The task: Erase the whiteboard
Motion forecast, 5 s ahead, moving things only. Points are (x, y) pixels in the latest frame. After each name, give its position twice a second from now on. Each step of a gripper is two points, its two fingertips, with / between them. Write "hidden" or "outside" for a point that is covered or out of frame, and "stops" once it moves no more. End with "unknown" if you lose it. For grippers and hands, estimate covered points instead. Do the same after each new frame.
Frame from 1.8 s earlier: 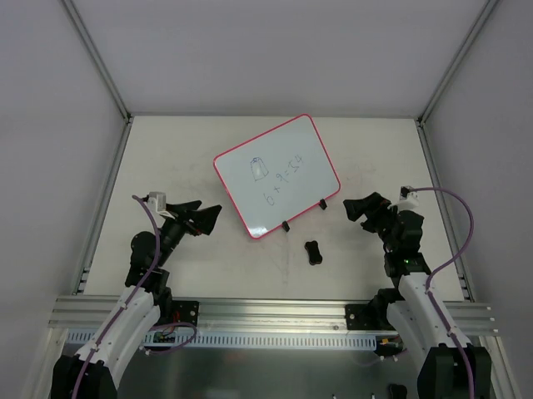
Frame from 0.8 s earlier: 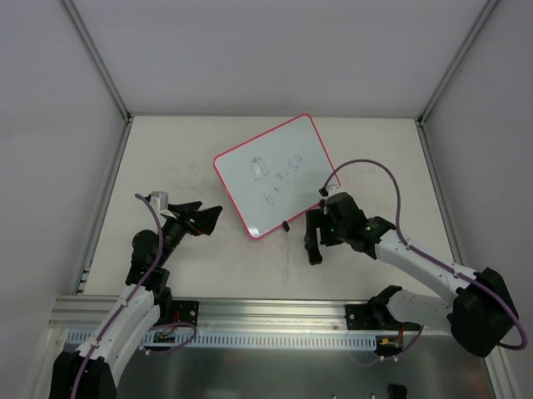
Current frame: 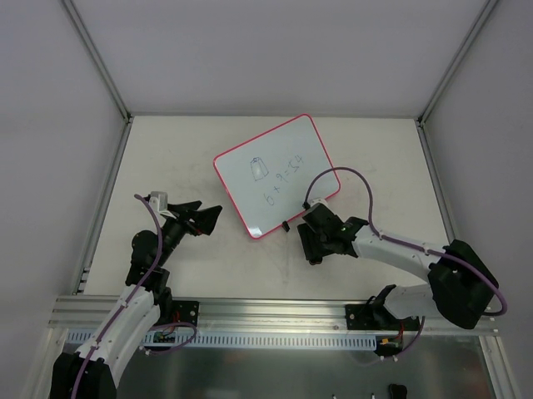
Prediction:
black bone-shaped eraser: (313, 253) (313, 251) (311, 244) (305, 223) (292, 202) (279, 190) (271, 180) (265, 173) (261, 170) (251, 169) (248, 166)
left gripper: (202, 202)/(222, 207) (202, 200)/(222, 206) (207, 202)/(224, 205) (220, 203)/(230, 204) (231, 202)/(236, 203) (237, 200)/(240, 202) (240, 197)/(242, 199) stops
right gripper: (306, 257)/(322, 254) (308, 254)/(319, 251) (307, 245)/(316, 243) (301, 224)/(310, 222) (289, 204)/(297, 201) (276, 192)/(284, 189) (268, 181)/(276, 178) (262, 175)/(270, 171) (257, 172)/(266, 169) (248, 171)/(256, 167) (244, 167)/(253, 164)

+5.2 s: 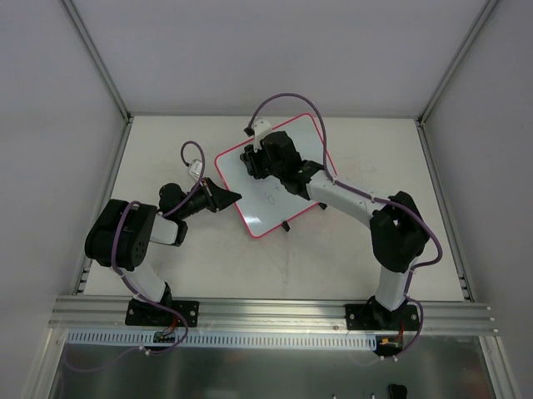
black bone-shaped eraser: (248, 164) (266, 155) (257, 166) (246, 181) (266, 174) (291, 160) (306, 156) (293, 164) (275, 178) (263, 189) (293, 181)
right gripper: (245, 165)/(253, 162) (262, 156)/(271, 154) (253, 168)/(261, 165) (242, 183)/(251, 180) (262, 175)/(271, 172) (287, 162)/(296, 160) (303, 157)/(311, 155) (290, 165)/(298, 163) (271, 179)/(280, 176) (259, 191)/(268, 188) (290, 182)/(298, 180)

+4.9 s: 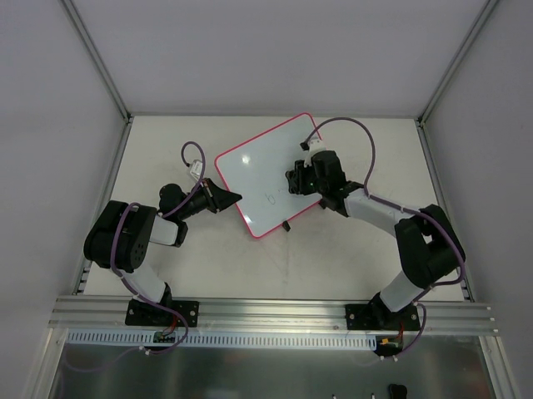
black bone-shaped eraser: (292, 181) (297, 181) (262, 204) (274, 201) (290, 197) (275, 198) (257, 207) (270, 194) (294, 177) (328, 179) (335, 205)
right gripper: (289, 182)/(297, 180) (293, 182)/(301, 180) (259, 206)/(267, 203) (271, 203)/(279, 200) (286, 199)/(295, 196) (272, 199)/(280, 196) (253, 208)/(262, 205) (266, 196)/(275, 193) (291, 178)/(299, 176) (324, 179)/(333, 180) (330, 205)/(340, 205)

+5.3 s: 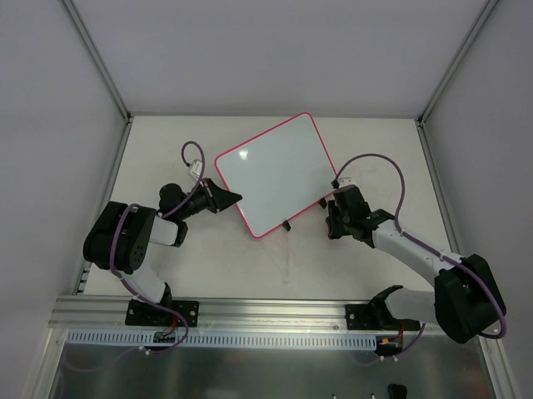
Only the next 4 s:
black bone-shaped eraser: (332, 227) (326, 241) stops
left gripper: (241, 196)/(242, 197) (239, 198)/(242, 200) (239, 199)/(243, 201) (239, 199)/(244, 201) (238, 201)/(244, 203) (224, 203)/(234, 206) (184, 198)/(208, 202) (171, 203)/(198, 208) (170, 204)/(195, 210)
right gripper: (328, 228)/(337, 226) (321, 243)/(337, 240) (339, 223)/(354, 226) (357, 211)/(369, 218) (365, 219)/(376, 225) (360, 221)/(371, 225) (359, 217)/(371, 222) (362, 210)/(374, 217) (363, 210)/(375, 218)

